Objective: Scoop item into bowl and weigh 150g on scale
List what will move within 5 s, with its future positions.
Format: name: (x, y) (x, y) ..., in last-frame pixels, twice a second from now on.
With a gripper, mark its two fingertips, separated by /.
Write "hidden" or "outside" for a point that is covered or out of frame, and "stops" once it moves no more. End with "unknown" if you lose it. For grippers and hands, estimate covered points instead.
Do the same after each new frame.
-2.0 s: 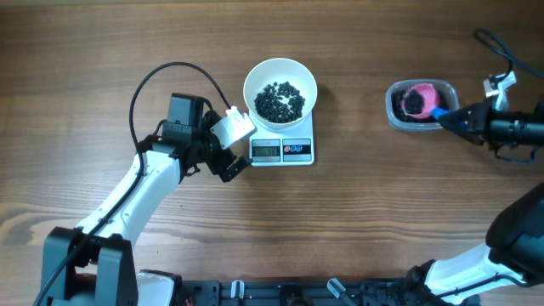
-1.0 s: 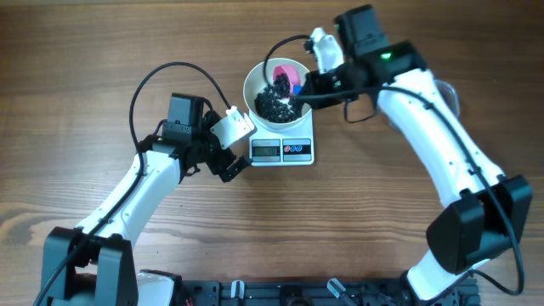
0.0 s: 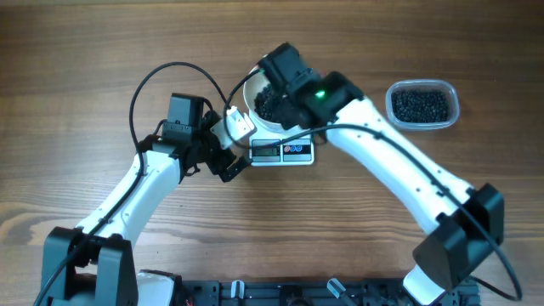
pink scoop with blue handle: hidden hidden hidden hidden hidden hidden (422, 110) (426, 104) (409, 88) (341, 59) (294, 75)
robot's right gripper: (296, 99)/(298, 98) (427, 83)/(429, 83) (437, 98)/(439, 99) (428, 109)/(430, 109) (439, 110)/(441, 110) (420, 124)/(423, 124) (416, 124)/(418, 125) (436, 117)/(438, 118) (433, 106)/(433, 107) (354, 69)/(355, 69) (305, 90)/(307, 90)

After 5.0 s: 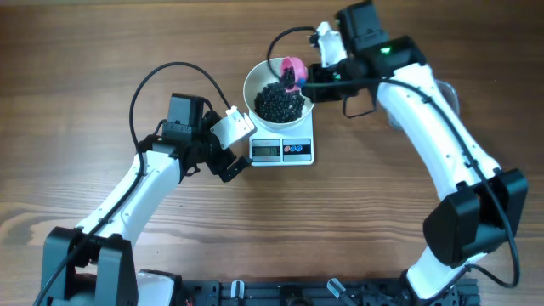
pink scoop with blue handle: (294, 75) (287, 63) (336, 51) (385, 60) (411, 92) (411, 105) (417, 106) (416, 97) (405, 82) (332, 78) (294, 88)
robot's right gripper: (305, 90)/(307, 90) (295, 83)/(297, 82) (316, 71)/(319, 70) (447, 85)/(449, 85) (431, 114)/(433, 115) (405, 117)/(407, 117) (416, 119)/(418, 120) (448, 120)/(449, 121) (421, 100)/(421, 101) (337, 83)/(338, 83) (307, 99)/(309, 98)

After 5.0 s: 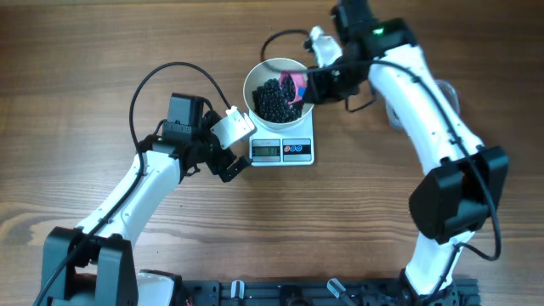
pink scoop with blue handle: (294, 88) (288, 72) (284, 62) hidden (349, 49) (449, 68) (441, 84) (442, 86) (441, 89) (444, 102) hidden
robot's right gripper: (307, 99)/(309, 98) (302, 97)/(304, 96) (302, 88)/(304, 87) (298, 89)/(300, 88) (377, 62)/(379, 62) (455, 85)/(457, 86) (446, 95)/(449, 96) (446, 95)/(449, 96) (442, 94)/(444, 95) (446, 107)/(448, 107) (437, 118)/(439, 118)

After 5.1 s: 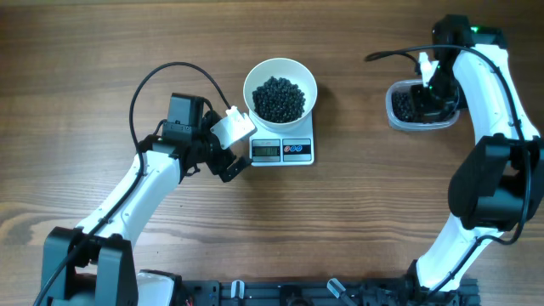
pink scoop with blue handle: hidden hidden (424, 103) (429, 94) (416, 79) (394, 63) (337, 65) (292, 74) (288, 67) (286, 60) (293, 53)
robot's right gripper: (426, 121)/(429, 121) (410, 120)/(412, 121) (431, 117)/(433, 118) (442, 114)/(443, 114) (435, 99)/(436, 100) (412, 86)/(413, 86) (334, 78)/(335, 78) (307, 83)/(309, 83) (304, 85)/(306, 84) (302, 81)/(304, 80) (309, 73)/(311, 72)

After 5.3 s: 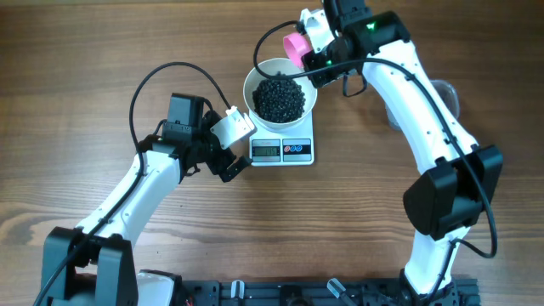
pink scoop with blue handle: (298, 49) (318, 43) (409, 30) (432, 79) (419, 92) (411, 99) (405, 101) (400, 95) (382, 76) (365, 58) (324, 60)
robot's right gripper: (311, 72)/(313, 71) (314, 70)/(316, 69) (429, 61)/(431, 62) (434, 104)/(436, 104) (420, 111)/(422, 111) (412, 109)/(414, 110) (404, 113)/(406, 114) (425, 113)/(427, 114) (430, 102)/(431, 103) (375, 77)/(376, 77) (313, 81)/(315, 81)

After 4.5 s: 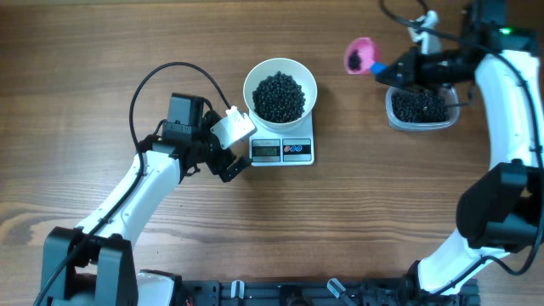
pink scoop with blue handle: (365, 58) (324, 60) (292, 61) (292, 58) (289, 60) (287, 58) (287, 58) (286, 59) (287, 57) (315, 49) (377, 34)
robot's right gripper: (375, 77)/(376, 77) (313, 81)/(315, 81) (306, 83)/(308, 82) (307, 80)/(309, 79) (306, 81)/(307, 80) (306, 80)/(307, 78) (305, 80)/(307, 79) (304, 80)/(306, 79) (310, 76)/(311, 75) (315, 72)/(316, 71) (396, 61)/(397, 61)

